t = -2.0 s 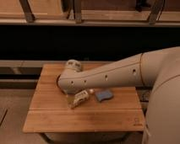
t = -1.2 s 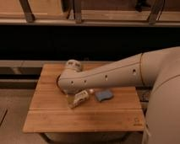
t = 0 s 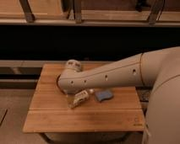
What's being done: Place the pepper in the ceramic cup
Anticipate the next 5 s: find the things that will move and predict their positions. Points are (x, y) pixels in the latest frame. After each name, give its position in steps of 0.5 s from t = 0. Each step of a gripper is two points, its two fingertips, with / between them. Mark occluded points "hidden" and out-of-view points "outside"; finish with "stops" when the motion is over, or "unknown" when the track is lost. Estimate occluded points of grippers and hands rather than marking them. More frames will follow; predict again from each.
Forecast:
gray ceramic cup: hidden (98, 80) (98, 80) (98, 80) (98, 80) (98, 80) (98, 80) (100, 79) (102, 79) (105, 80) (104, 80)
robot's right gripper: (70, 103)/(71, 83) (65, 90)/(66, 70) (64, 74)/(66, 55) (66, 82)/(74, 66) (67, 83)/(76, 68) (69, 86)/(82, 76) (72, 84)/(85, 75) (75, 84)/(88, 77) (79, 82)/(92, 76) (81, 80)/(94, 75) (79, 79)/(93, 76)

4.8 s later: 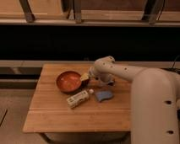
small black and white box: (109, 80) (109, 80) (109, 80) (109, 80) (109, 80) (109, 80) (109, 80) (109, 81) (113, 83) hidden hidden
robot's right gripper: (81, 80)/(94, 75) (77, 75)/(89, 78) (76, 72)/(87, 77) (77, 73)/(88, 77) (80, 78)/(93, 79) (77, 77)/(91, 77) (75, 73)/(89, 76) (78, 70)/(92, 74) (79, 70)/(93, 73) (80, 74)/(94, 77) (83, 70)/(97, 73)

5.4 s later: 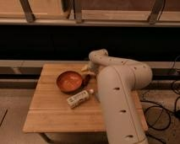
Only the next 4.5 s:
dark red pepper: (86, 81) (86, 81) (86, 81) (86, 80) (86, 77) (86, 74) (96, 73) (101, 67) (101, 68) (101, 70)
robot's right gripper: (83, 73)/(97, 77) (83, 78)/(96, 81) (85, 81)/(91, 81) (87, 80)/(88, 80) (86, 76)/(87, 76) (84, 69)/(84, 69) (94, 69)/(95, 69) (100, 61)/(101, 61) (102, 61)/(103, 61) (97, 66)/(102, 64)

